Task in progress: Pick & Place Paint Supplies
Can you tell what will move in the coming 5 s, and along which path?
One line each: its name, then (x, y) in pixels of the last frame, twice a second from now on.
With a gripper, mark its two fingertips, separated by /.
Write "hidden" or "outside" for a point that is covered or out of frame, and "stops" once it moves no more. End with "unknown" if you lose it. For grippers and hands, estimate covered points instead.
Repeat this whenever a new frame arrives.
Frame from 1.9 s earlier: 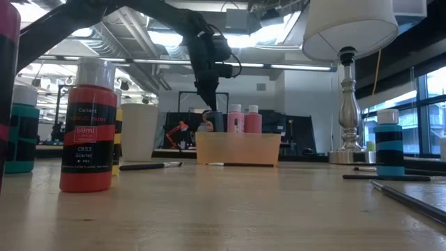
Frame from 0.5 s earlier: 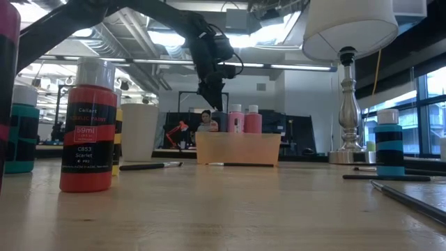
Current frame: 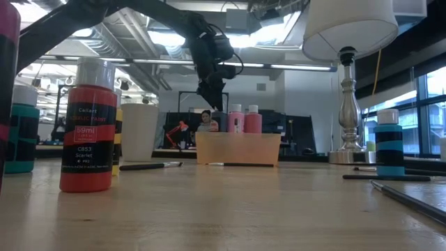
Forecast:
robot's left gripper: (219, 110)/(222, 109) (220, 110)/(222, 109) (219, 110)/(220, 109) (216, 109)/(218, 110) (218, 109)/(221, 110) (216, 106)/(218, 107) (213, 102)/(215, 104) (190, 87)/(192, 86) (174, 31)/(176, 22) outside outside

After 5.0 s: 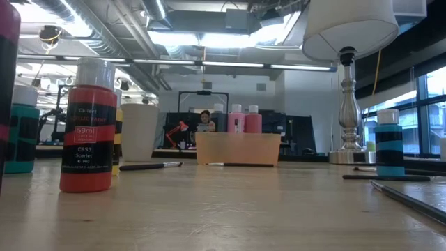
robot's right gripper: outside outside outside (344, 45)/(383, 46) (336, 97)/(379, 98) (360, 129)/(406, 128) (356, 141)/(397, 139) (356, 145)/(397, 142) (402, 129)/(445, 120) outside (355, 77)/(390, 84)

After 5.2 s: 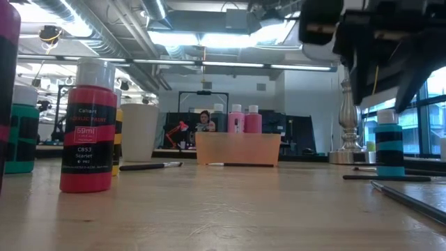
robot's right gripper: (355, 106)/(395, 113) (347, 129)/(388, 135) (347, 160)/(389, 165) (350, 177)/(393, 180) (354, 190)/(398, 193) (367, 192)/(406, 193) (375, 193)/(402, 194) (374, 193)/(397, 194) (381, 193)/(387, 194) (384, 194)/(385, 194) (380, 193)/(380, 193)

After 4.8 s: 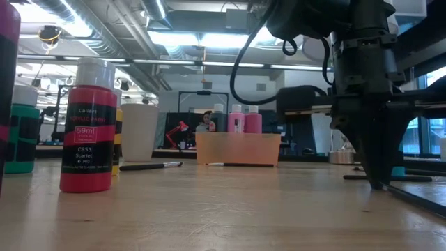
robot's right gripper: (384, 194)/(385, 194) (367, 187)/(367, 187) (322, 158)/(322, 158) (242, 28)/(242, 28) outside outside outside outside outside stops

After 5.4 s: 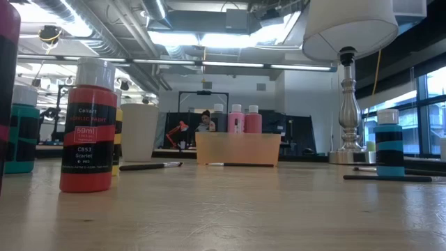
black paintbrush: hidden hidden hidden (121, 12) (126, 30) (128, 67) (128, 79) (133, 92) (136, 99) (136, 104) hidden
robot's left gripper: outside outside outside outside (135, 30)/(135, 29) (136, 68)/(136, 67) (137, 75)/(138, 74) (143, 89)/(143, 89) (146, 93)/(146, 92) stops

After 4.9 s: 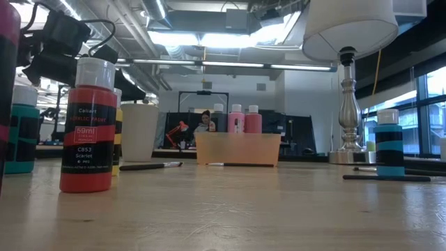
robot's left gripper: (146, 96)/(147, 94) (147, 91)/(149, 86) (154, 48)/(152, 37) outside outside (49, 31)/(40, 13) (49, 31)/(37, 8) outside outside outside outside

